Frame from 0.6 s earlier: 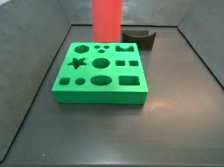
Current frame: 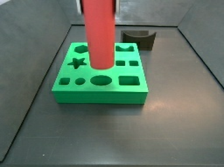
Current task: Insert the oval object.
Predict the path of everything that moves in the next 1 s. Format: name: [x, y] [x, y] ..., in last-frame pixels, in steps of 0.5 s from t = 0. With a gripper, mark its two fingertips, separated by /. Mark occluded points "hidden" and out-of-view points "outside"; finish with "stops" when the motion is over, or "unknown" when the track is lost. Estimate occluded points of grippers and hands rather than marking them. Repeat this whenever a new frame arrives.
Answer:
red oval peg: [100, 31] [100, 44] [99, 56]
robot gripper: [81, 14]/[116, 14] [83, 36]/[115, 38] [85, 51]/[113, 55]

